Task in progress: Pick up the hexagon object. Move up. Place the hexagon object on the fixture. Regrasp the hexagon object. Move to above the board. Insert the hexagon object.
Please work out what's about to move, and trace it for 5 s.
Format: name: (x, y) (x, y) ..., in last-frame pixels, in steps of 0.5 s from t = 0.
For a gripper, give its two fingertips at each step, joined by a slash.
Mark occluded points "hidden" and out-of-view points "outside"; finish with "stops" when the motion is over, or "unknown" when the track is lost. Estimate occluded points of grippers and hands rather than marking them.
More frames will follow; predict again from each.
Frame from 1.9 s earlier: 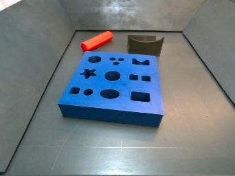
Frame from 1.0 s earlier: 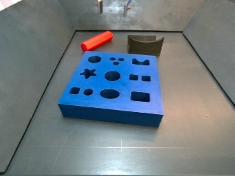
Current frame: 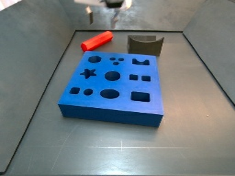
red hexagonal peg: (97, 41) (97, 41) (97, 41) (95, 41) (94, 41) (93, 39) (92, 38) (91, 32) (91, 22) (89, 9) (88, 1)
gripper: (112, 29)/(93, 25) (102, 42)/(84, 37) (102, 47)/(85, 43) (99, 51)/(82, 46) (95, 49)/(87, 47) (93, 49)/(85, 47) (93, 48)/(85, 46) (92, 38)/(84, 36) (92, 29)/(83, 28) (90, 16)/(81, 15) (88, 2)/(79, 1)

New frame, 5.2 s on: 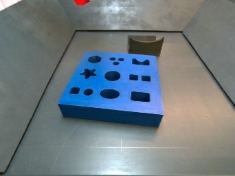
red hexagonal peg: (87, 0) (97, 0) (106, 0) (116, 0) (126, 1) (134, 5) (141, 9) (146, 14) (147, 22) (146, 30) (146, 36)
gripper: (91, 1)/(81, 0) outside outside (123, 1)/(111, 1) (134, 6)/(122, 6) (143, 7)/(131, 8) (151, 7)/(138, 7) (157, 11)/(144, 10) (154, 29)/(143, 29) (160, 38)/(136, 37) (164, 21)/(138, 21)

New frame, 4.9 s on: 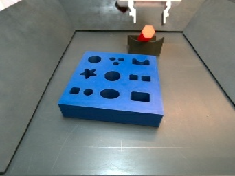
gripper: (163, 26)/(138, 26) (167, 5)/(140, 5) outside outside outside outside outside outside outside (165, 12)/(139, 12) (162, 29)/(138, 30)

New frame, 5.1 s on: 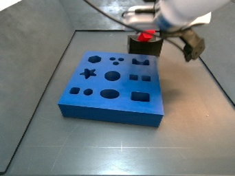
red hexagonal peg: (146, 36) (146, 30) (148, 11) (149, 0) hidden hidden (130, 0) (119, 0) (114, 0) (108, 0) (109, 2)
gripper: (161, 33)/(138, 33) (153, 31)/(143, 31) (155, 8)/(144, 10) outside outside outside outside outside outside outside outside

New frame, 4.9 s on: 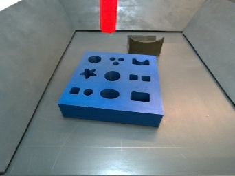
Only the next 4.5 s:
red hexagonal peg: (109, 1) (108, 11) (101, 25) (93, 33) (91, 33) (90, 39) (93, 42) (95, 44) (98, 47) (100, 48)
gripper: outside outside (107, 19)/(93, 17) (98, 24)/(85, 21) (97, 24)/(86, 21) (96, 31)/(87, 27) (98, 33)/(89, 29) (98, 34)/(89, 29) (105, 40)/(96, 35) (106, 41)/(97, 36)

